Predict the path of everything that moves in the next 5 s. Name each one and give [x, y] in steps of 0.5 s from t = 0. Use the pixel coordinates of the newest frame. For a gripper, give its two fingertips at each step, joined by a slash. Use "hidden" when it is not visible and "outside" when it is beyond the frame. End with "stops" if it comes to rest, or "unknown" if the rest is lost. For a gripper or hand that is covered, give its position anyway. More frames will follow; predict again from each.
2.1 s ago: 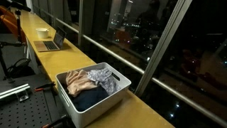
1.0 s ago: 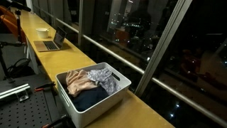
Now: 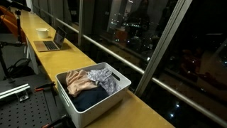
purple patterned shirt: [104, 80] [104, 80] [104, 80] [104, 80] [104, 80] [103, 79] [102, 77] [101, 76] [94, 60] [85, 41] [78, 33]
gripper: [76, 22]/[75, 22] [78, 22]/[76, 22] [95, 33]/[90, 30] [104, 60]/[99, 54] [100, 77]/[95, 69] [93, 91]/[90, 83] [94, 85]/[92, 82] [95, 66]/[95, 66] [92, 27]/[92, 27] outside outside

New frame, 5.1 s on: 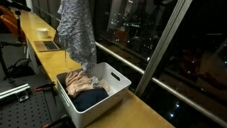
purple patterned shirt: [77, 33] [81, 31] [74, 27] [74, 28] [86, 40] [77, 48] [73, 56] [73, 64] stops
gripper: outside outside outside outside outside [82, 18]/[81, 18] [81, 35]/[81, 35] [79, 48]/[76, 46] [88, 61]/[81, 55] [91, 77]/[84, 69] [93, 82]/[86, 74]

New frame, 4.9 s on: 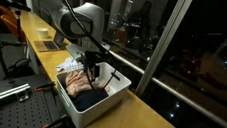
peach garment: [83, 83] [83, 83] [84, 83] [85, 84] [85, 84] [82, 80] [77, 71] [73, 52] [70, 20] [70, 5] [71, 3]
navy garment: [89, 98] [89, 98] [88, 99] [88, 99] [88, 98] [87, 94] [85, 87] [85, 70] [85, 39] [86, 23] [86, 19]
light grey cloth: [94, 85] hidden hidden hidden hidden hidden hidden hidden [80, 73] [80, 61] [82, 55]
gripper: [93, 81]/[86, 73] [93, 92]/[86, 83] [94, 96]/[87, 87] [91, 100]/[86, 93] [89, 98]/[87, 95] [87, 89]/[87, 89] [86, 79]/[86, 79] [87, 55]/[87, 55] [85, 19]/[85, 19] [87, 4]/[87, 4] [88, 1]/[88, 1]

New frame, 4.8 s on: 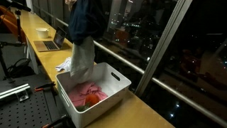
peach garment: [72, 3] [70, 2] [68, 2] [68, 4] [76, 19] [80, 34] [78, 47] [78, 54] [80, 57] [82, 60] [82, 61]
navy garment: [87, 19] [84, 18] [81, 16] [80, 18] [84, 32] [84, 47] [81, 57] [78, 61] [76, 62] [74, 63] [74, 63]
light grey cloth: [83, 57] [80, 53] [78, 49] [77, 48] [78, 55] [75, 61] hidden hidden hidden hidden hidden
gripper: [88, 2]/[88, 2] outside outside [82, 2]/[82, 2] [88, 19]/[88, 19] [88, 36]/[88, 36] [85, 51]/[85, 51] [82, 56]/[79, 54] [88, 51]/[82, 46] [96, 57]/[87, 51] [99, 72]/[90, 66]

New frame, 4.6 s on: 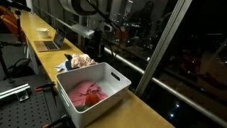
pink cloth: [87, 94] [87, 94] [87, 94] [86, 94] [85, 94] [88, 75] [92, 57] [83, 31] [74, 33] [75, 49] [70, 58]
gripper: [98, 60]/[88, 54] [99, 76]/[90, 70] [96, 90]/[88, 82] [93, 94]/[86, 86] [90, 90]/[86, 87] [90, 78]/[88, 76] [96, 50]/[93, 49] [87, 24]/[84, 24] [78, 28]/[76, 27] [78, 42]/[74, 38] [82, 49]/[74, 42]

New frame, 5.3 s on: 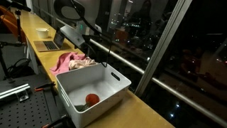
red plush vegetable with green leaves: [89, 102] [89, 102] [89, 102] [89, 102] [89, 102] [89, 102] [89, 102] [88, 102] [85, 102] [84, 83] [81, 49]
gripper: [85, 57]/[76, 49] [87, 64]/[77, 57] [90, 74]/[80, 67] [94, 79]/[83, 71] [97, 87]/[85, 80] [97, 96]/[85, 88] [102, 94]/[90, 88] [97, 101]/[86, 95] [92, 104]/[85, 100] [92, 82]/[90, 81] [89, 49]/[88, 48]

